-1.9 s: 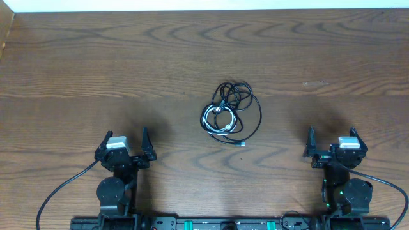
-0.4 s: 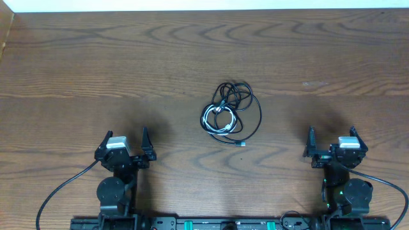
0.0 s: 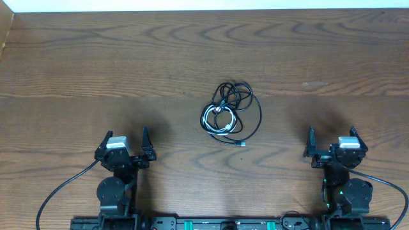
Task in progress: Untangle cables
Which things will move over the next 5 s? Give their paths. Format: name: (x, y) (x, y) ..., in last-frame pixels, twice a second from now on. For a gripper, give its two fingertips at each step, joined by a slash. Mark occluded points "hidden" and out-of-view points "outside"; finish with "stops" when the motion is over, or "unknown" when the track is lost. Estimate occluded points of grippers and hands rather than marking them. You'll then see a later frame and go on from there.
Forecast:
robot's left gripper: (111, 133)/(144, 130) (111, 133)/(144, 130) (111, 133)/(144, 130) (111, 133)/(144, 130) (111, 133)/(144, 130) (129, 124)/(161, 131) (127, 118)/(162, 128) (141, 100)/(172, 108) (182, 90)/(211, 99) (189, 97)/(216, 103) (189, 127)/(208, 109)

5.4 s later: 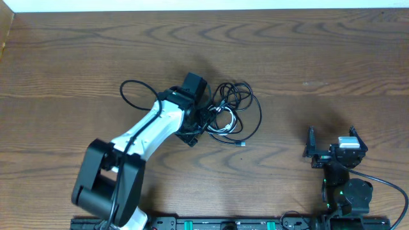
white cable: (219, 119) (219, 119) (220, 120) (218, 118) (216, 113) (211, 106) (220, 101) (234, 108) (243, 116) (249, 123) (257, 130)
black cable: (231, 116) (231, 116) (232, 117) (232, 116) (231, 115) (225, 113) (228, 109) (241, 118) (249, 127) (255, 134) (261, 141)
second black cable: (231, 106) (231, 106) (231, 106) (231, 106) (229, 105) (225, 104) (230, 105) (244, 118) (252, 126) (259, 133) (265, 139)
robot's left gripper: (197, 141)/(210, 125) (203, 132)/(203, 131) (200, 139)/(208, 128) (202, 141)/(205, 137) (205, 135)/(206, 134) (207, 100)/(208, 99) (220, 90)/(221, 90) (237, 106)/(238, 106) (243, 109)/(244, 109) (251, 111)/(252, 111) (270, 131)/(271, 131)
robot's right gripper: (310, 128)/(348, 127) (310, 128)/(348, 127) (310, 128)/(348, 127) (310, 128)/(348, 127) (310, 128)/(348, 127) (310, 128)/(348, 127) (310, 128)/(348, 127) (310, 128)/(348, 127) (302, 128)/(339, 123) (279, 145)/(284, 141) (280, 143)/(288, 138)

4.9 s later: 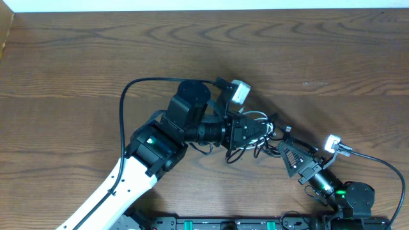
white cable: (255, 129) (260, 130) (260, 131) (253, 135) (228, 151) (228, 154) (226, 154) (224, 155) (227, 158) (236, 156) (244, 151)
black cable: (260, 140) (262, 142) (260, 135) (250, 130) (219, 144) (208, 157) (208, 159) (208, 160) (208, 162) (212, 160) (221, 158)
second black cable: (264, 138) (268, 138) (266, 132) (258, 127) (236, 135) (237, 138) (236, 139) (235, 141) (236, 145) (243, 145) (250, 138)
robot's left gripper: (266, 128)/(267, 129) (281, 135)/(281, 136) (290, 148)/(291, 149) (250, 103)/(251, 104) (195, 100)/(202, 97) (190, 116)/(209, 106) (208, 134)/(220, 126) (220, 134)/(244, 122) (238, 127)/(239, 127) (171, 122)/(172, 122) (183, 125)/(198, 113)
robot's right gripper: (280, 143)/(287, 139) (270, 143)/(279, 136) (260, 131)/(261, 131) (274, 134)/(274, 134) (279, 125)/(280, 125) (231, 149)/(253, 147) (229, 155)/(244, 159) (234, 150)/(234, 150) (225, 161)/(225, 161) (244, 150)/(244, 150) (240, 142)/(258, 135)

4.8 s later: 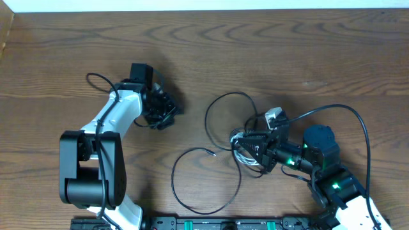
white cable: (245, 149) (243, 152) (244, 153) (244, 154) (245, 156) (230, 129) (222, 114) (223, 118) (224, 122) (229, 124) (234, 126)
black cable: (220, 157) (221, 160) (222, 162) (222, 162) (223, 163) (218, 149) (215, 140) (217, 141) (218, 142) (222, 144) (226, 145)
second black cable: (250, 138) (249, 137) (250, 138) (251, 139) (250, 138) (227, 118) (222, 110) (236, 115) (250, 120) (257, 122) (262, 123)
robot's left gripper: (174, 122)/(185, 112) (199, 128)/(215, 119) (234, 115)/(252, 122) (235, 118)/(252, 128) (251, 121)/(262, 129) (229, 107)/(230, 108) (202, 116)/(203, 116) (198, 133)/(224, 131) (190, 132)/(204, 125) (183, 136)/(204, 123) (203, 128)/(204, 127)
robot's right gripper: (239, 140)/(243, 136) (252, 142)/(277, 147) (285, 146)/(314, 154) (292, 150)/(323, 159) (292, 150)/(322, 160) (291, 150)/(319, 160) (259, 146)/(280, 150) (255, 142)/(274, 147) (255, 141)/(277, 148) (254, 141)/(277, 146) (250, 136)/(261, 136)

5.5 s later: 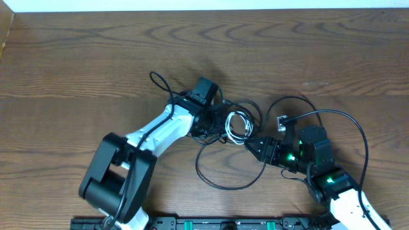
white cable: (239, 127) (245, 130) (240, 130) (238, 126) (237, 126) (235, 126) (234, 125) (233, 122) (234, 111) (238, 114) (242, 134)
black cable: (229, 146) (235, 148) (231, 145) (229, 144) (228, 143) (226, 143) (225, 142) (223, 141) (222, 137) (227, 143) (233, 162)
second black cable: (267, 123) (273, 128) (272, 128) (273, 128) (275, 128) (274, 128) (274, 128) (272, 128) (270, 131) (272, 134) (276, 142)
robot's left gripper: (220, 130)/(221, 130) (229, 129)/(230, 129) (223, 126)/(224, 125) (220, 123)/(221, 123) (224, 129)/(225, 129) (205, 123)/(206, 123) (205, 124)/(207, 123) (208, 127)/(209, 127) (198, 120)/(199, 120) (193, 123)/(209, 115) (199, 130)/(223, 118)
robot's right gripper: (245, 142)/(253, 145) (241, 129)/(247, 134) (239, 115)/(239, 115) (244, 123)/(247, 122) (240, 125)/(247, 129) (228, 140)/(238, 136) (221, 122)/(232, 123) (220, 115)/(221, 115) (232, 108)/(232, 108) (232, 118)/(232, 118) (247, 136)/(255, 135)

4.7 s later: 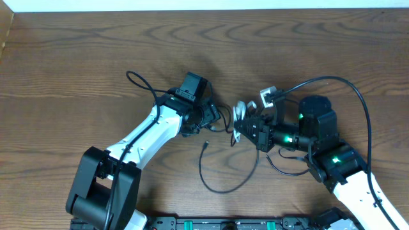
white cable: (241, 117) (242, 139) (244, 140) (245, 140) (244, 140) (244, 140) (239, 140) (229, 134) (231, 124) (218, 123) (197, 125)
black cable: (231, 148) (233, 167) (233, 167) (233, 167) (233, 167) (233, 167) (235, 166) (242, 164) (247, 159) (243, 159) (233, 155)
second black cable: (273, 135) (278, 145) (280, 146) (281, 146) (281, 143) (281, 140) (281, 138) (284, 137) (289, 136) (286, 136) (272, 134)
robot's left gripper: (196, 127)/(217, 116) (202, 133)/(227, 119) (220, 140)/(238, 129) (232, 138)/(256, 125) (228, 136)/(251, 119) (231, 137)/(246, 125) (231, 145)/(232, 144) (201, 122)/(202, 121) (187, 114)/(188, 114) (173, 111)/(174, 110) (171, 115)/(173, 113)
robot's right gripper: (235, 126)/(237, 125) (255, 141)/(265, 142) (257, 145)/(264, 146) (256, 146)/(260, 147) (257, 148)/(257, 148) (255, 146)/(255, 146) (255, 146)/(255, 146) (275, 146)/(275, 146) (283, 141)/(284, 141) (279, 141)/(283, 143) (240, 124)/(240, 124)

